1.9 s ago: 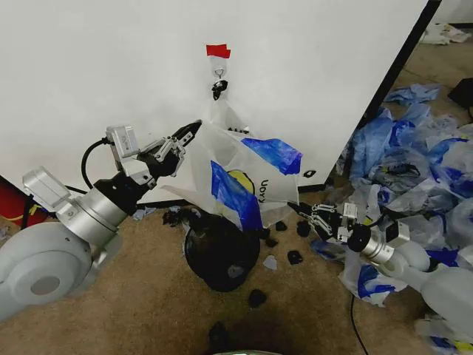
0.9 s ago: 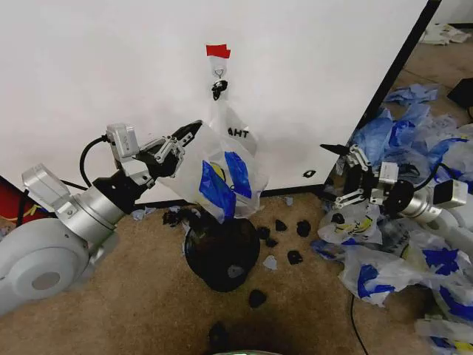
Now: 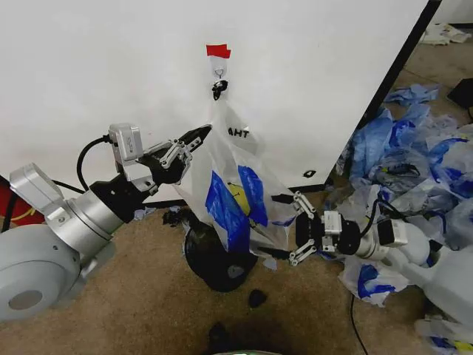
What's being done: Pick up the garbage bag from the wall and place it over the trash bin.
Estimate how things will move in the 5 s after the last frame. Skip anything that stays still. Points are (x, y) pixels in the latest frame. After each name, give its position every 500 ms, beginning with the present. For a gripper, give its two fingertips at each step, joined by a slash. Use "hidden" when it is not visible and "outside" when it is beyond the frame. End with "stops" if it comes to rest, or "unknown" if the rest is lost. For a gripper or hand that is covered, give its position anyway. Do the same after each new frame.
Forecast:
white plastic bag with blue handles: (231, 196) (225, 192) (223, 189) (223, 192) (222, 195) (225, 200) (228, 205) (235, 210) (248, 212) (255, 211) (253, 212)
robot's left gripper: (209, 127)/(209, 127) (207, 124)/(207, 124) (209, 130)/(209, 130) (212, 139)/(213, 139) (214, 142)/(214, 142) (216, 148)/(216, 148) (218, 151)/(218, 151) (222, 159)/(222, 159) (221, 156)/(221, 156) (225, 162)/(225, 162) (216, 154)/(231, 158)
robot's right gripper: (265, 202)/(261, 247) (257, 216)/(254, 249) (255, 206)/(249, 235) (250, 198)/(243, 219) (246, 204)/(243, 213) (244, 208)/(242, 216) (249, 208)/(249, 209) (263, 209)/(263, 209) (280, 197)/(280, 197) (289, 188)/(289, 188) (288, 182)/(288, 182)

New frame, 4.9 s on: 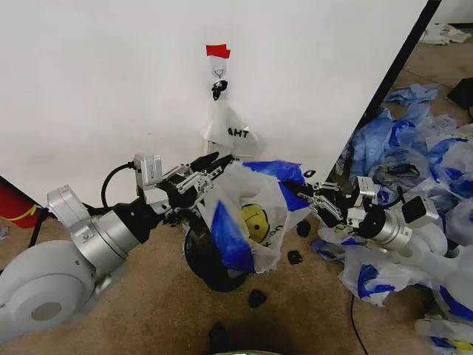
white plastic bag with blue handles: (253, 213) (254, 210) (263, 180) (273, 166) (283, 153) (284, 155) (283, 158) (282, 159) (280, 159) stops
robot's left gripper: (218, 155)/(229, 157) (207, 157)/(235, 163) (202, 164)/(230, 166) (213, 190)/(239, 189) (229, 205)/(253, 204) (225, 190)/(246, 187) (241, 195)/(261, 191) (248, 197)/(269, 193) (248, 195)/(268, 190) (242, 199)/(263, 198) (252, 195)/(272, 192)
robot's right gripper: (288, 182)/(288, 182) (290, 170)/(290, 170) (308, 129)/(308, 129) (326, 104)/(326, 105) (328, 97)/(328, 97) (327, 99)/(327, 99) (326, 102)/(326, 102) (326, 103)/(326, 103) (321, 108)/(321, 108) stops

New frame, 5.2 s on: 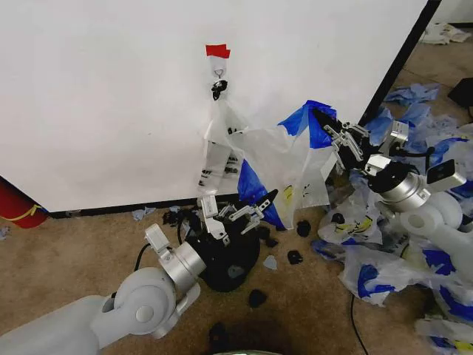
white plastic bag with blue handles: (279, 164) (278, 166) (278, 166) (256, 164) (238, 186) (233, 200) (234, 205) (235, 203) (241, 217) (240, 223) (238, 234)
robot's left gripper: (255, 194)/(274, 191) (267, 195)/(274, 194) (259, 186)/(259, 186) (221, 151)/(221, 151) (205, 142)/(205, 142) (209, 166)/(209, 166) (210, 177)/(210, 177) (208, 168)/(208, 168) (218, 190)/(218, 190) (215, 216)/(215, 216) (198, 213)/(198, 213)
robot's right gripper: (320, 110)/(319, 111) (320, 111)/(320, 111) (318, 116)/(318, 116) (307, 119)/(307, 119) (293, 137)/(293, 137) (281, 170)/(281, 170) (285, 176)/(285, 176) (294, 162)/(294, 162) (284, 176)/(284, 176) (280, 184)/(280, 184) (276, 219)/(276, 219)

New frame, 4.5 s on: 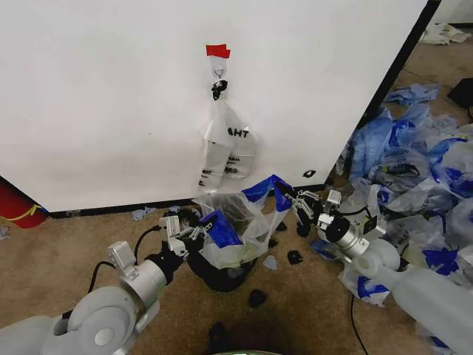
white plastic bag with blue handles: (240, 223) (238, 234) (235, 246) (234, 250) (233, 250) (232, 249) (230, 248) (225, 240) (225, 248) (222, 250) (220, 255)
robot's left gripper: (215, 216)/(215, 216) (198, 213)/(198, 213) (193, 241)/(193, 241) (188, 244)/(188, 244) (175, 245)/(175, 245) (187, 248)/(187, 248) (176, 243)/(176, 243) (177, 219)/(177, 219) (175, 245)/(176, 245) (169, 248)/(169, 248) (169, 269)/(169, 269)
robot's right gripper: (280, 184)/(280, 184) (276, 219)/(276, 219) (279, 246)/(279, 247) (281, 257)/(281, 257) (282, 258)/(282, 258) (280, 259)/(280, 259) (279, 256)/(279, 256) (272, 247)/(272, 247) (273, 258)/(273, 258) (272, 265)/(272, 265) (272, 276)/(272, 276)

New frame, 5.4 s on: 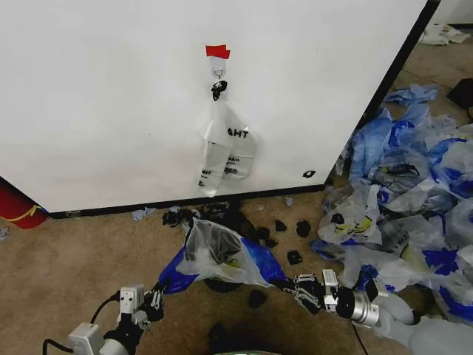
white plastic bag with blue handles: (221, 257) (222, 266) (221, 272) (222, 266) (224, 262) (226, 262) (227, 261) stops
robot's left gripper: (170, 277)/(170, 277) (167, 286)/(167, 286) (159, 290)/(159, 290) (166, 282)/(166, 282) (171, 277)/(172, 277) (176, 273)/(176, 273) (176, 270)/(177, 270) (178, 268)/(178, 268) (179, 265)/(184, 265) (174, 265)/(193, 263) (160, 280)/(187, 279)
robot's right gripper: (273, 280)/(273, 281) (277, 287)/(277, 287) (276, 279)/(276, 279) (277, 265)/(277, 265) (280, 257)/(280, 257) (281, 255)/(281, 255) (280, 254)/(280, 254) (278, 250)/(278, 250) (276, 248)/(276, 248) (283, 238)/(278, 246) (299, 234)/(291, 257)

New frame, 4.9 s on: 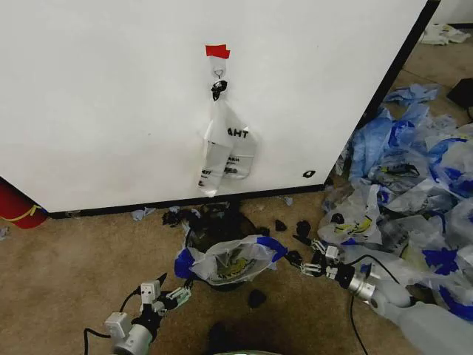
white plastic bag with blue handles: (230, 260) (230, 260) (230, 260) (230, 260) (230, 260) (230, 260) (230, 260) (230, 260) (230, 261) (233, 261) (242, 255)
black round trash bin: (222, 251) (222, 251) (222, 251) (222, 251) (222, 251) (222, 251) (222, 251) (222, 251) (222, 251) (225, 251) (231, 247)
robot's left gripper: (166, 275)/(192, 275) (142, 247)/(172, 248) (151, 188)/(179, 198) (161, 208)/(186, 218) (181, 198)/(206, 204) (203, 187)/(228, 195) (211, 202)/(233, 217) (212, 208)/(231, 225) (213, 209)/(226, 221) (213, 216)/(216, 218) (215, 214)/(215, 214)
robot's right gripper: (296, 237)/(288, 256) (322, 183)/(310, 207) (359, 138)/(334, 157) (375, 176)/(349, 192) (367, 186)/(342, 203) (367, 184)/(342, 201) (365, 191)/(341, 208) (366, 194)/(342, 212) (363, 202)/(339, 219) (357, 207)/(333, 225) (355, 211)/(332, 229)

